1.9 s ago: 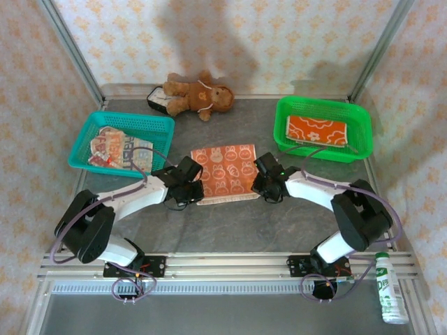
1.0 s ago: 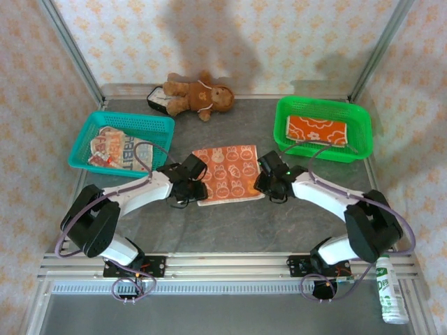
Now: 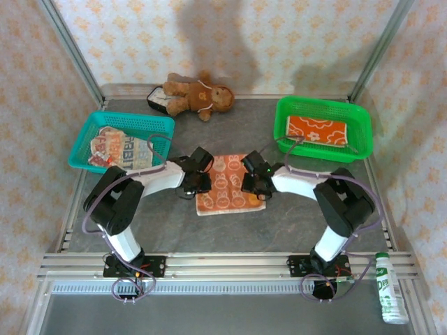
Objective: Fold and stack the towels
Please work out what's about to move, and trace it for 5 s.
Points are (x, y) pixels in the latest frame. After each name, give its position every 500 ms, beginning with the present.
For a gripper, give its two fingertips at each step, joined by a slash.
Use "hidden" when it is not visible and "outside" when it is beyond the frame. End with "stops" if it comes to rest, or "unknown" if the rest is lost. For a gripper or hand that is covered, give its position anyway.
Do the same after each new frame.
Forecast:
orange bunny-pattern towel: (228, 184) (228, 194) (228, 197) (228, 197) (228, 197) (228, 196) (228, 196) (228, 195) (227, 196) (226, 198) (225, 200)
robot's left gripper: (203, 189)/(205, 189) (201, 191)/(203, 191) (197, 169)/(197, 169) (194, 171)/(194, 171) (189, 165)/(195, 164) (192, 169)/(198, 168) (195, 169)/(197, 169) (196, 167)/(196, 167) (194, 160)/(194, 160) (185, 188)/(196, 187) (185, 195)/(193, 193)
robot's right gripper: (250, 187)/(250, 187) (253, 190)/(253, 190) (255, 170)/(255, 170) (257, 169)/(257, 169) (258, 163)/(262, 164) (257, 167)/(262, 169) (258, 168)/(259, 168) (259, 167)/(259, 167) (261, 160)/(261, 160) (256, 188)/(268, 189) (260, 191)/(267, 193)

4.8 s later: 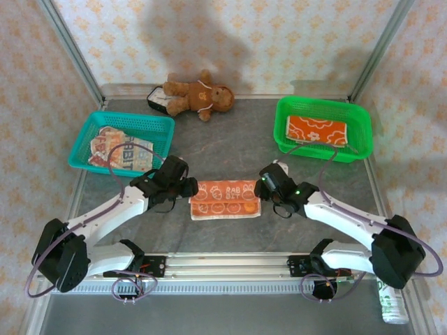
orange bunny-pattern towel: (225, 200) (225, 200) (225, 200) (225, 200) (226, 202) (226, 204) (224, 204) (223, 205) (222, 205) (229, 199) (241, 189)
robot's left gripper: (183, 188)/(194, 187) (186, 197)/(192, 196) (190, 198)/(190, 198) (187, 194)/(187, 194) (189, 206)/(189, 206) (189, 214)/(189, 214) (184, 211)/(193, 209) (188, 208)/(196, 207) (189, 208)/(195, 208) (189, 208)/(195, 208) (185, 201)/(205, 199)
robot's right gripper: (260, 187)/(269, 189) (259, 195)/(265, 197) (258, 197)/(259, 197) (261, 191)/(261, 191) (265, 201)/(265, 201) (262, 213)/(262, 213) (258, 209)/(268, 212) (250, 202)/(263, 204) (250, 204)/(261, 205) (249, 206)/(253, 207) (259, 198)/(259, 198)

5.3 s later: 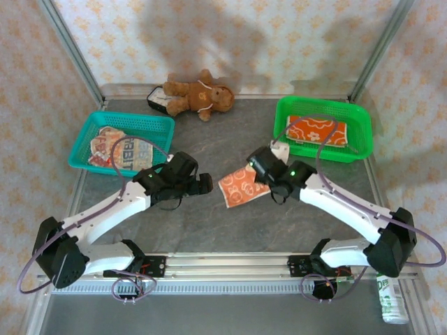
orange bunny-pattern towel: (249, 184) (256, 152) (263, 121) (269, 114) (291, 114) (298, 114) (306, 118) (312, 123) (313, 118) (315, 115) (321, 122)
robot's left gripper: (183, 189)/(207, 184) (175, 186)/(200, 180) (172, 186)/(197, 179) (171, 185)/(196, 178) (169, 184)/(194, 176) stops
robot's right gripper: (270, 170)/(270, 170) (268, 130)/(268, 130) (282, 107)/(282, 107) (292, 109)/(292, 109) (317, 109)/(317, 109) (331, 108)/(331, 108) (331, 111)/(331, 111) (332, 111)/(332, 111) (334, 101)/(334, 101) (337, 99)/(337, 99) (341, 112)/(341, 112)

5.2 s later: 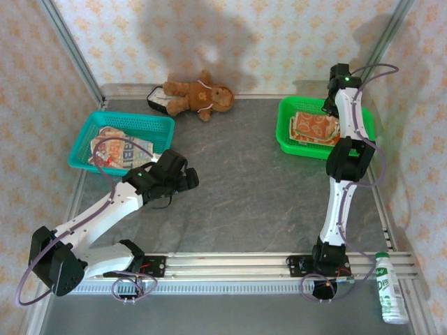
towel with RABBIT lettering: (121, 150) (121, 150) (121, 150) (121, 150) (121, 150) (121, 150) (121, 150) (123, 150) (125, 143) (150, 140) (197, 137)
robot's left gripper: (167, 187)/(192, 179) (166, 188)/(191, 180) (166, 191)/(191, 183) (166, 191)/(191, 183) (166, 191)/(191, 183) (150, 166)/(175, 157) (132, 151)/(150, 144) (136, 151)/(152, 146) (137, 138)/(137, 138) (147, 98)/(147, 98) (207, 110)/(207, 110)
robot's right gripper: (339, 116)/(339, 116) (327, 110)/(348, 119) (315, 126)/(322, 129) (294, 133)/(299, 135) (291, 132)/(298, 135) (294, 112)/(311, 120) (277, 120)/(299, 130) (262, 122)/(285, 132) (260, 126)/(283, 136) (265, 124)/(289, 135) (276, 131)/(301, 142)

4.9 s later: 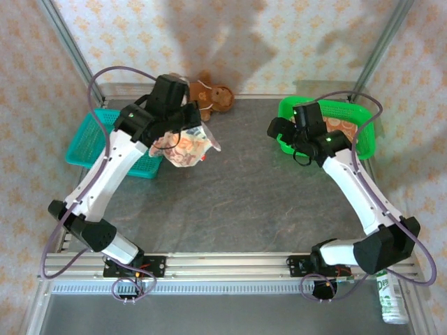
towel with RABBIT lettering: (183, 142) (251, 119) (242, 153) (242, 153) (242, 153) (237, 156) stops
robot's left gripper: (196, 114)/(196, 114) (232, 95)/(233, 95) (180, 165)/(199, 160) (209, 183)/(217, 181) (222, 190)/(225, 189) (188, 191)/(195, 189) (191, 194)/(199, 192) (196, 194)/(203, 192) (200, 192)/(202, 192) (200, 179)/(200, 179) (195, 131)/(195, 131)
robot's right gripper: (275, 129)/(299, 140) (280, 134)/(305, 145) (273, 137)/(297, 148) (267, 157)/(288, 165) (266, 155)/(287, 163) (263, 161)/(279, 166) (254, 175)/(262, 176) (254, 176)/(262, 177) (258, 177)/(259, 177) (260, 166)/(260, 166) (276, 126)/(276, 126)

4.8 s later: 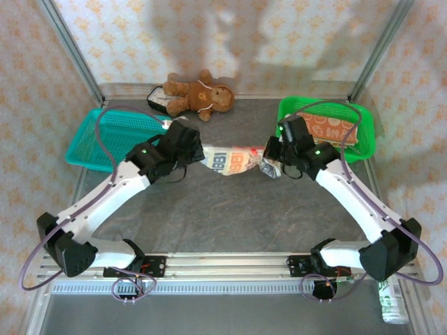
towel with RABBIT lettering: (239, 159) (236, 148) (232, 137) (229, 135) (226, 140) (228, 130) (228, 138) (228, 142) (228, 146) (227, 150) (226, 151)
robot's left gripper: (196, 149)/(196, 149) (195, 108)/(195, 108) (191, 96)/(191, 96) (181, 97)/(181, 97) (182, 92)/(182, 92) (190, 82)/(190, 82) (193, 111)/(193, 111) (202, 141)/(202, 141) (201, 154)/(201, 154) (201, 169)/(201, 169) (201, 177)/(201, 177)
robot's right gripper: (270, 148)/(270, 148) (286, 95)/(286, 95) (281, 88)/(281, 88) (286, 94)/(286, 94) (279, 91)/(279, 91) (263, 73)/(263, 73) (258, 106)/(258, 106) (263, 137)/(263, 137) (265, 150)/(265, 150) (263, 162)/(263, 162) (261, 170)/(261, 170)

